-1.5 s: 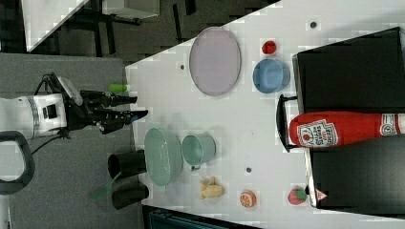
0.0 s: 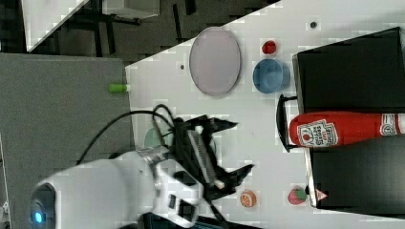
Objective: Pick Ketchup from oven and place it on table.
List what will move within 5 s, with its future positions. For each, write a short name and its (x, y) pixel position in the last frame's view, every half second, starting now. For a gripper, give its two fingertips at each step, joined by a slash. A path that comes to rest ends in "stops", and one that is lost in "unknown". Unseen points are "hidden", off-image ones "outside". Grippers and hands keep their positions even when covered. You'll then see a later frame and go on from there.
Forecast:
red ketchup bottle: (347, 129) (349, 130) (351, 131) (354, 132) (359, 133) (295, 122) (236, 108) (178, 95) (203, 107) (232, 120) (259, 132)
black robot gripper: (237, 124)/(254, 166) (274, 119)/(287, 161) (311, 115)/(320, 156) (322, 112)/(327, 151) (325, 109)/(325, 147) (261, 102)/(267, 140) (211, 101)/(222, 128) (160, 99)/(177, 117) (184, 106)/(199, 124) (210, 113)/(224, 132) (230, 118)/(243, 139)

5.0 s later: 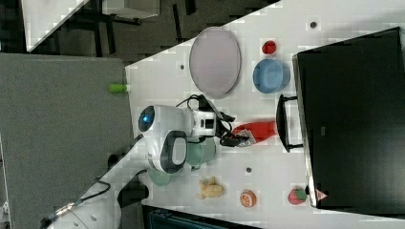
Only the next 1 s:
black robot gripper: (235, 119)/(247, 139) (179, 110)/(195, 131) (122, 102)/(142, 123)

